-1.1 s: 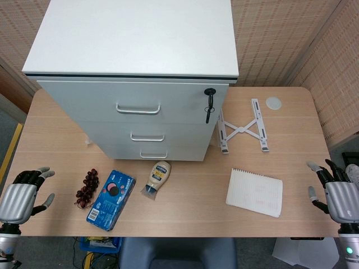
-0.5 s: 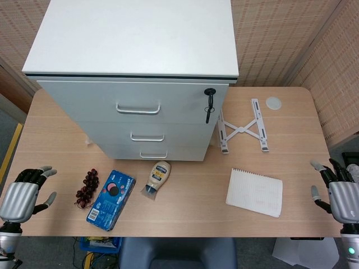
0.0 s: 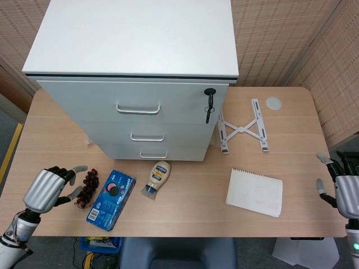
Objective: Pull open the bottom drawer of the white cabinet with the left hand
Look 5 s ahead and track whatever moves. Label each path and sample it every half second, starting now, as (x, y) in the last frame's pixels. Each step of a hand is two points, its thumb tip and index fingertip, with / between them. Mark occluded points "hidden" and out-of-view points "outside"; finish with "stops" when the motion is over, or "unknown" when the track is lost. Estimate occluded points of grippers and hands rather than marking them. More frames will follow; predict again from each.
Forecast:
white cabinet drawer with handle: (153, 153) (153, 153) (153, 153) (153, 153) (153, 153) (153, 153) (153, 155) (152, 159) (152, 162) (152, 165) (153, 168)
left robot hand: (81, 187)/(87, 168) (109, 183)/(121, 170) (124, 179)/(141, 162) (133, 177)/(148, 160) (135, 171)/(148, 154) (136, 169)/(149, 155) (137, 173)/(150, 159) (137, 179)/(150, 167) (137, 185)/(149, 173) (136, 192)/(149, 180) (136, 199)/(150, 186)

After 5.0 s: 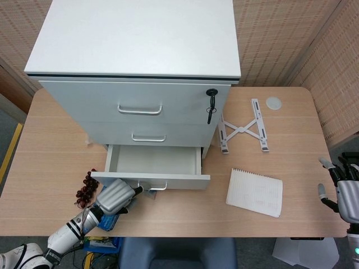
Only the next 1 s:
left robot hand: (136, 199)/(150, 186) (135, 204)/(150, 192) (124, 203)/(137, 191)

